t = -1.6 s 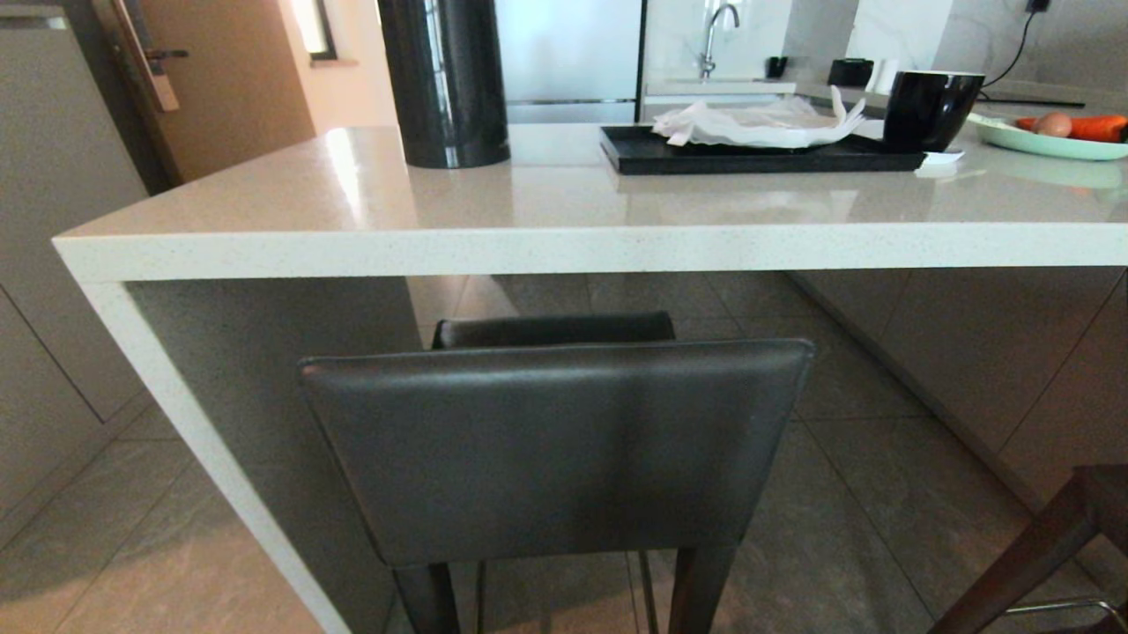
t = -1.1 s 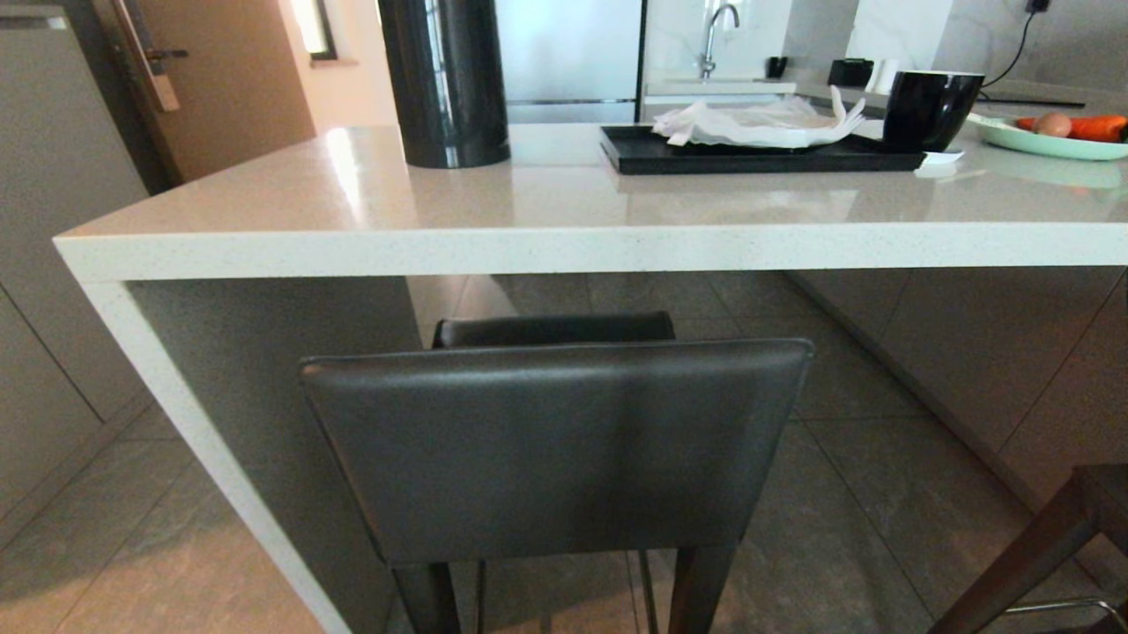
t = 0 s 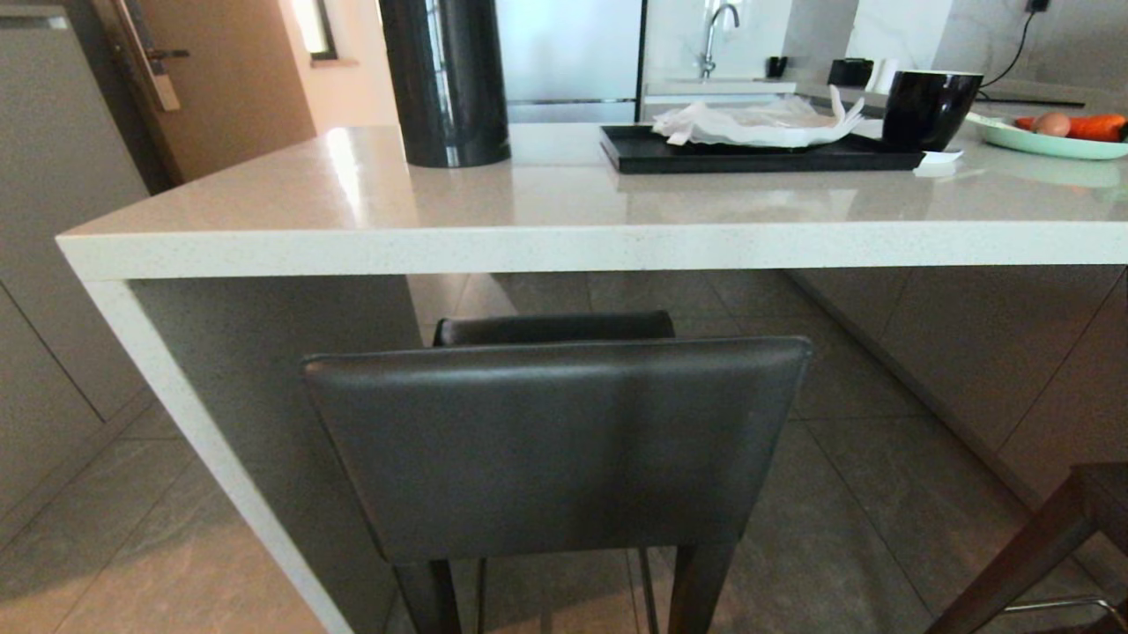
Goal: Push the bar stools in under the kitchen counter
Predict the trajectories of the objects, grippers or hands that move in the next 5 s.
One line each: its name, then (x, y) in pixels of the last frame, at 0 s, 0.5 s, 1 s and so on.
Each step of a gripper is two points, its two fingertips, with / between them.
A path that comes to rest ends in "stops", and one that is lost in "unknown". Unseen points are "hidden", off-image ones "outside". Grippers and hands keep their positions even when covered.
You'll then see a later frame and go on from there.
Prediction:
dark leather bar stool: (557, 460) (557, 460) (557, 460) (557, 460) (557, 460) (557, 460) (557, 460) (550, 460) (529, 463) (530, 467) (539, 474)
robot's left gripper: outside outside (171, 470)/(214, 593) (180, 413)/(224, 480) (170, 376)/(215, 438) (262, 402)/(283, 481) (322, 401)/(334, 473) (374, 401)/(380, 477) (383, 409)/(386, 491) (395, 418)/(396, 508) (402, 424)/(399, 521)
robot's right gripper: outside outside (1030, 484)/(1072, 416) (993, 479)/(1045, 450) (941, 478)/(991, 432) (893, 461)/(914, 393) (784, 486)/(787, 403) (734, 483)/(734, 399) (699, 507)/(688, 410) (696, 507)/(687, 411) (689, 501)/(683, 410)

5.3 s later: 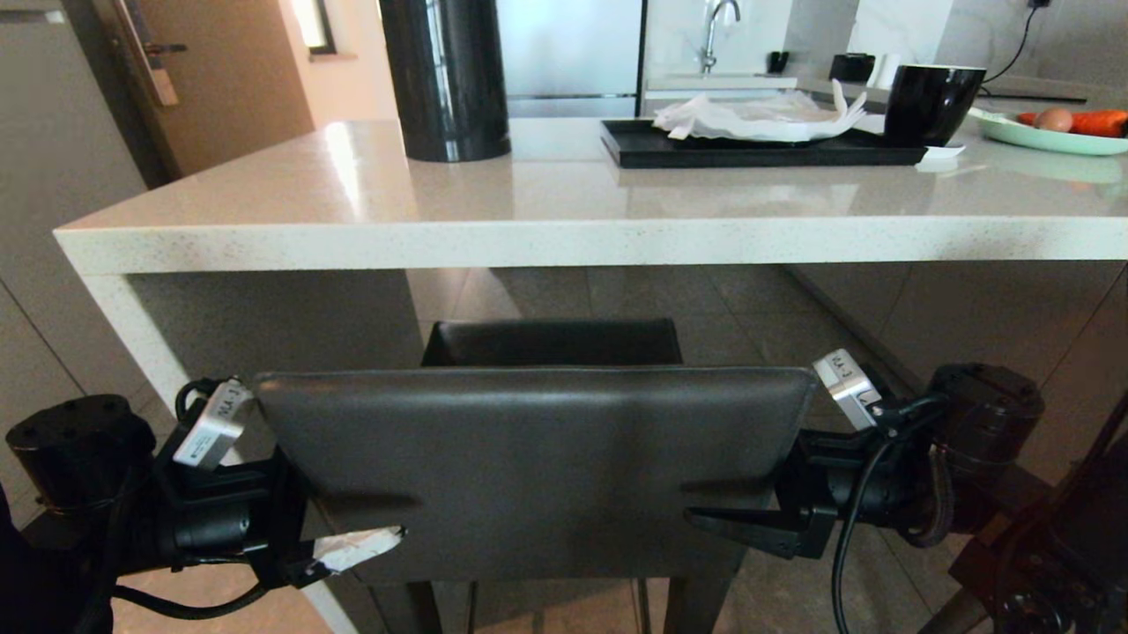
dark leather bar stool: (1061, 555) (1041, 528) (1027, 490) (1015, 456) (1007, 432) stops
robot's left gripper: (401, 425)/(398, 523) (401, 426)/(398, 525) (401, 426)/(398, 526) (400, 429)/(397, 531) (400, 431)/(397, 534) (399, 430)/(396, 533) (330, 421)/(339, 504) (247, 448)/(272, 528) (142, 400)/(195, 453) outside/(114, 296) (74, 313)/(201, 306)
robot's right gripper: (689, 500)/(683, 409) (689, 500)/(683, 408) (689, 500)/(683, 408) (690, 503)/(684, 409) (691, 505)/(685, 411) (694, 505)/(687, 411) (761, 463)/(760, 387) (838, 497)/(831, 402) (1009, 335)/(1026, 298) outside outside

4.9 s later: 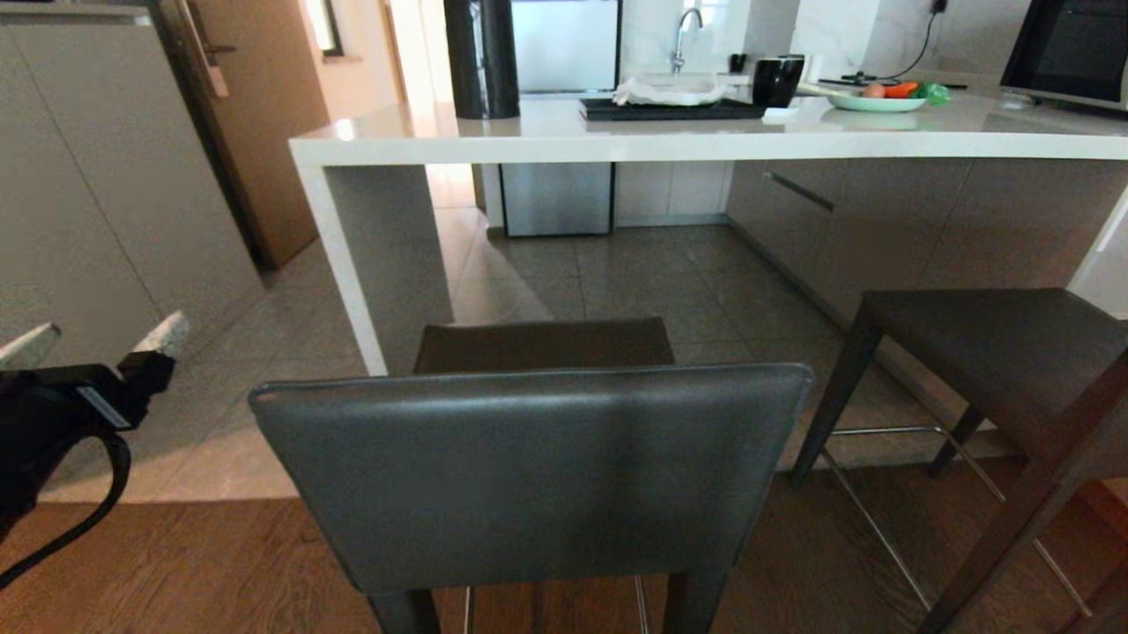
robot's left gripper: (56, 315)/(185, 305) (27, 314)/(165, 317) outside/(7, 455) outside/(30, 631) outside outside outside outside outside outside outside

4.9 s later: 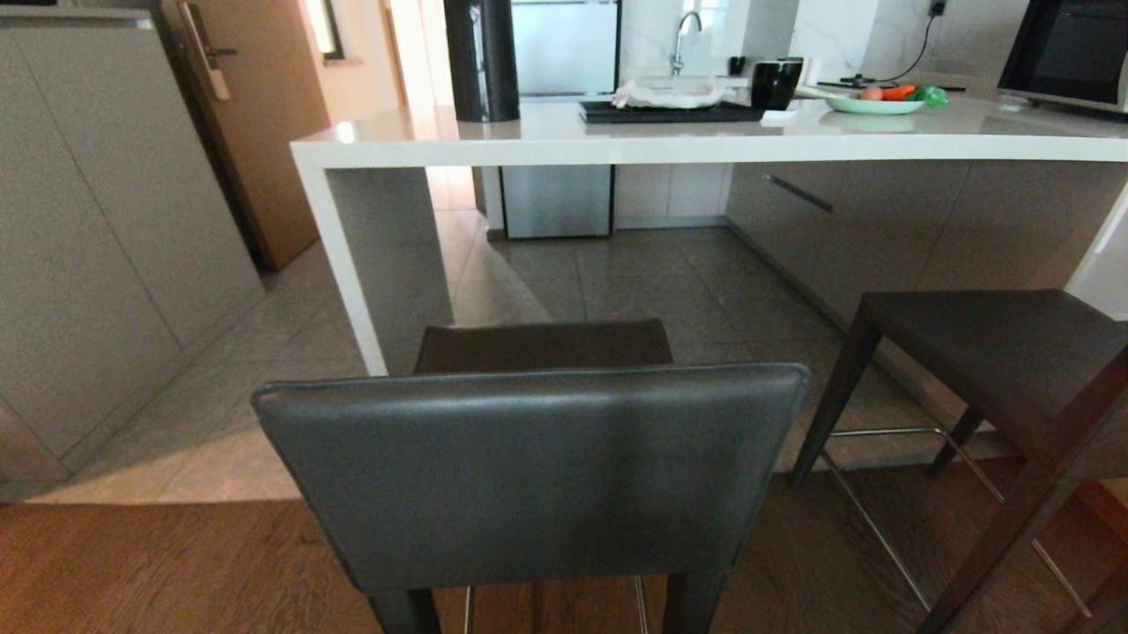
dark leather bar stool: (538, 474) (538, 474) (538, 474) (538, 474) (538, 474) (532, 474) (443, 473) (355, 472) (297, 472) (241, 472) (196, 470)
dark leather bar stool: (1005, 426) (1005, 426) (1005, 426) (1005, 426) (1005, 426) (1003, 426) (985, 425) (967, 424) (936, 426) (905, 427) (858, 429)

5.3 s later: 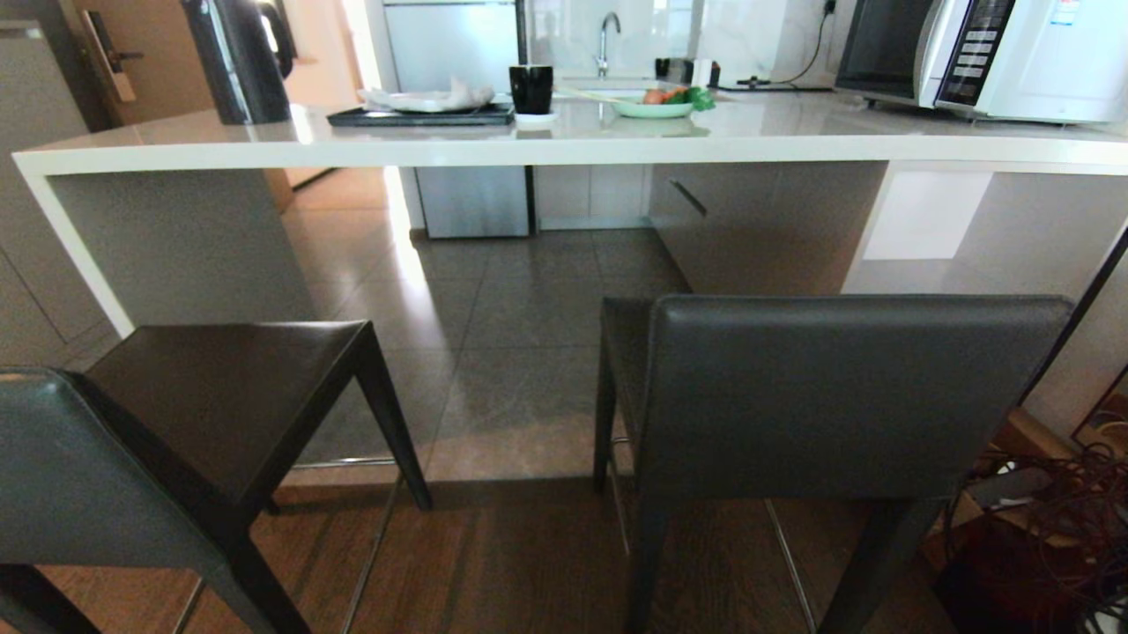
dark leather bar stool: (173, 468) (148, 463) (125, 457) (116, 453) (114, 453) (108, 458) (103, 463) stops
dark leather bar stool: (818, 430) (729, 431) (645, 432) (609, 433) (609, 435) (613, 447) (617, 459) (620, 468) stops
robot's left gripper: outside outside outside outside outside outside outside outside outside (100, 461)/(104, 461) (312, 346)/(315, 346)
robot's right gripper: outside outside outside outside outside outside outside outside outside (1103, 457)/(1105, 457) (886, 352)/(888, 351)

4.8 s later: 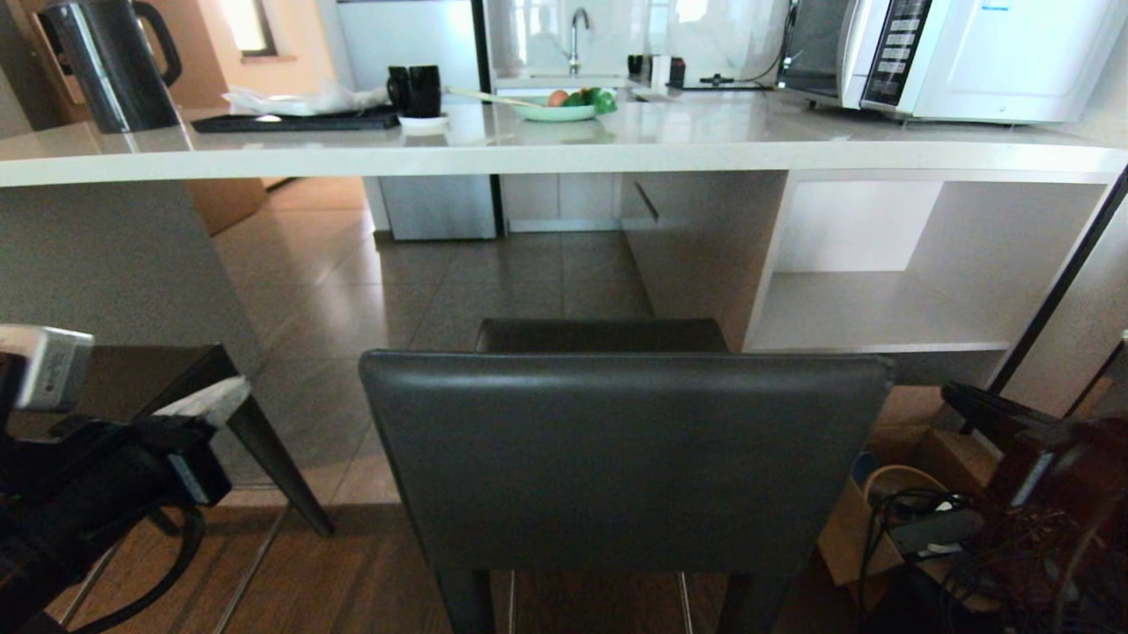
dark leather bar stool: (99, 465) (99, 465) (99, 465) (99, 465) (96, 471) (91, 481) (85, 492) stops
dark leather bar stool: (620, 468) (620, 468) (620, 468) (617, 468) (617, 473) (621, 477) (625, 482) (627, 488) (628, 494) (629, 500) (625, 491)
robot's left gripper: (243, 371)/(246, 371) (373, 363)/(376, 364) (404, 363)/(407, 364) (423, 371)/(426, 372) (421, 378)/(424, 379) (420, 382)/(423, 383) (422, 384)/(424, 385) (431, 390)/(434, 391) (446, 418)/(449, 420) (453, 430)/(456, 432) (484, 403)/(486, 405)
robot's right gripper: (948, 377)/(949, 377) (847, 366)/(848, 366) (832, 376)/(833, 376) (811, 380)/(813, 380) (797, 387)/(799, 386) (792, 387)/(794, 386) (795, 388)/(797, 388) (792, 399)/(794, 398) (771, 378)/(773, 377) (770, 434)/(771, 433) (795, 475)/(797, 474)

